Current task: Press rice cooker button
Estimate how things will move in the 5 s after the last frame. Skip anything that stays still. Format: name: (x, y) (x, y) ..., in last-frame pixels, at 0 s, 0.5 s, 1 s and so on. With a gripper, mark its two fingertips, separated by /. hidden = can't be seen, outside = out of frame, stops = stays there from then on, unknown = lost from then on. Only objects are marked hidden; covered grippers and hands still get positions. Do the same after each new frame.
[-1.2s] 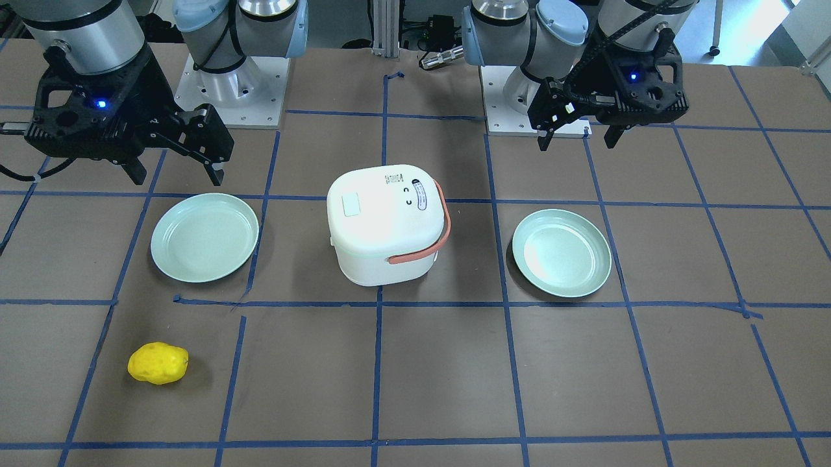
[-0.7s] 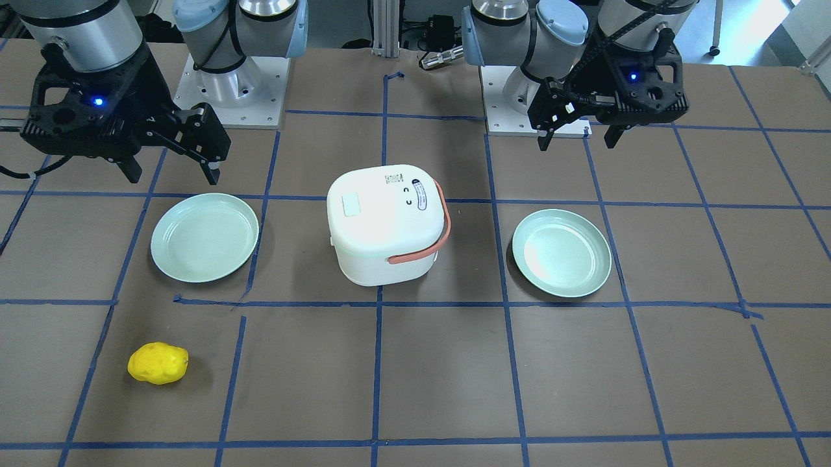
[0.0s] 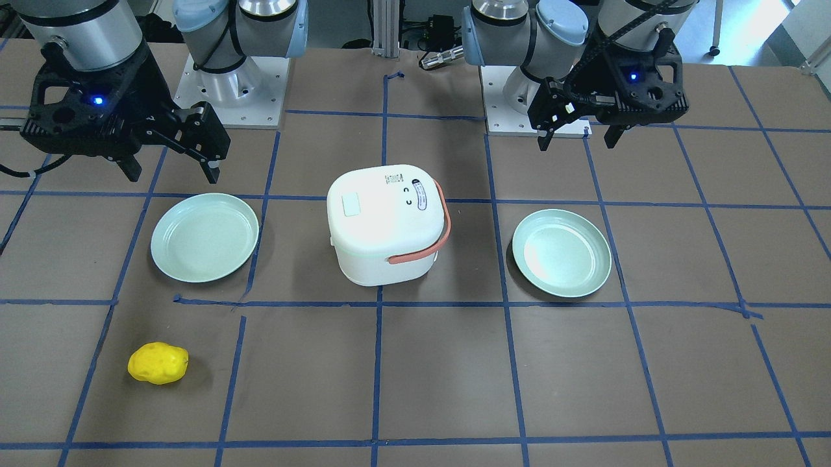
white rice cooker lid: (384, 202) (384, 202) (384, 202) (384, 202) (384, 202) (384, 202) (384, 202) (387, 199) (393, 191) (400, 183) (411, 175)
robot's right gripper: (212, 179)/(139, 176) (213, 179)/(141, 176) (213, 182)/(180, 182) (266, 183)/(266, 183) (322, 192)/(322, 192) (345, 202)/(345, 202) (348, 203)/(348, 204) (351, 205)/(351, 205) (350, 205)/(350, 205) (333, 197)/(301, 198) (278, 200)/(207, 201)

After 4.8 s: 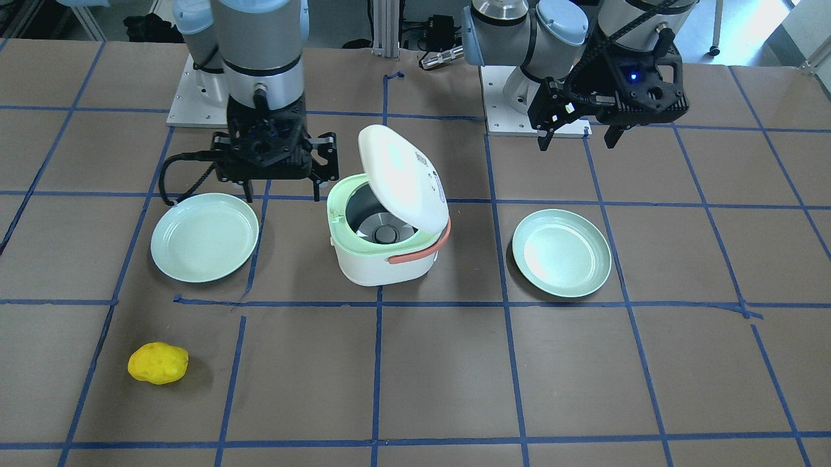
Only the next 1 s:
white rice cooker lid: (404, 178) (421, 171) (438, 165)
robot's right gripper: (305, 198)/(242, 199) (242, 205)/(168, 204) (229, 201)/(154, 200)

